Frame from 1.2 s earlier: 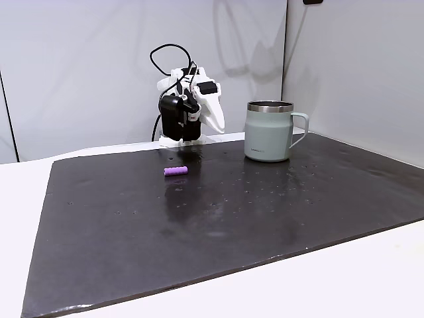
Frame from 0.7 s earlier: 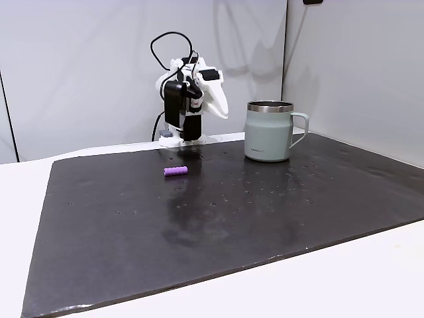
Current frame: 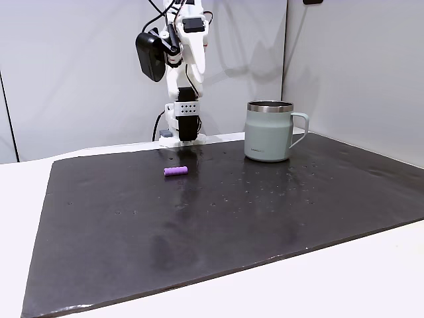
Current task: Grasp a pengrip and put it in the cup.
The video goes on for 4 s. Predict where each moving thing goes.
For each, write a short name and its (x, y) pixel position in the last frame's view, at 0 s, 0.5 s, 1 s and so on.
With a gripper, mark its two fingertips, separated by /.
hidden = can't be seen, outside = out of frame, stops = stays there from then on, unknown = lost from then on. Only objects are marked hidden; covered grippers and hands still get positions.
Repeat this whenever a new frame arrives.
purple pen grip: (176, 171) (176, 171) (176, 171) (176, 171) (176, 169) (182, 131) (197, 90) (240, 79) (265, 87)
white robot gripper: (202, 73)/(201, 82) (180, 107)/(178, 105) (169, 140)/(168, 134) (174, 171)/(170, 162) (172, 173)/(170, 168) (178, 134)/(177, 131) (193, 92)/(192, 90) (239, 80)/(235, 80) (266, 89)/(262, 86)

